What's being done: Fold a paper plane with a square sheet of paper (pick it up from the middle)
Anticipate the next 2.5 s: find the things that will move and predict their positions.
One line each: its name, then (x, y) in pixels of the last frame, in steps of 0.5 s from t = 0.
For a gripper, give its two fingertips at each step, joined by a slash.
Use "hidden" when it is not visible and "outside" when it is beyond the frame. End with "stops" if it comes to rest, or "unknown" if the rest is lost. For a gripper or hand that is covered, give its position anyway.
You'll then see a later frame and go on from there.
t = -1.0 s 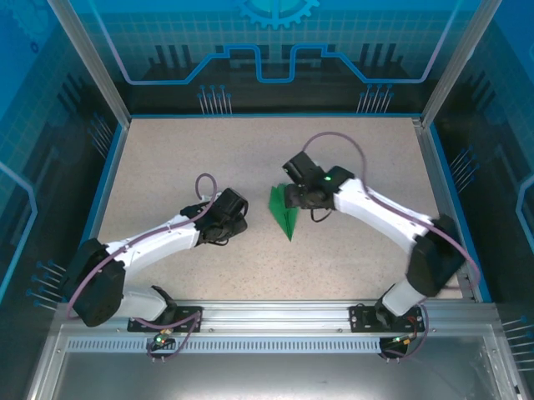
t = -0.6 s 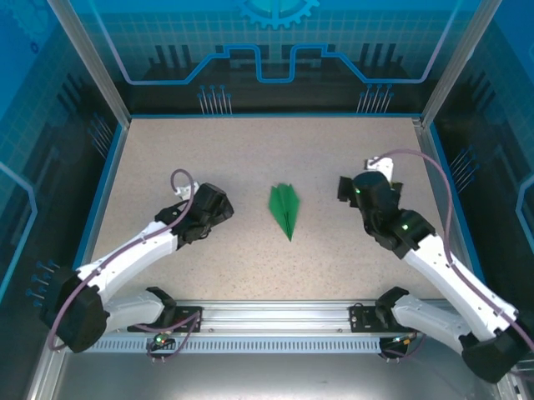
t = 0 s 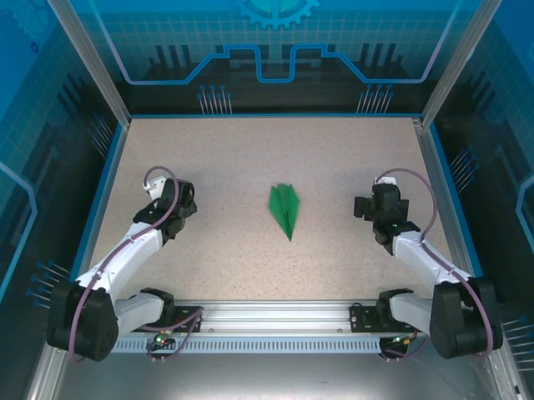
robot's left gripper: (152, 213)/(181, 200) (152, 212)/(181, 202) (165, 191)/(193, 186) (170, 190)/(198, 188) stops
robot's right gripper: (364, 201)/(395, 203) (350, 189)/(379, 188) (345, 190)/(374, 186) stops

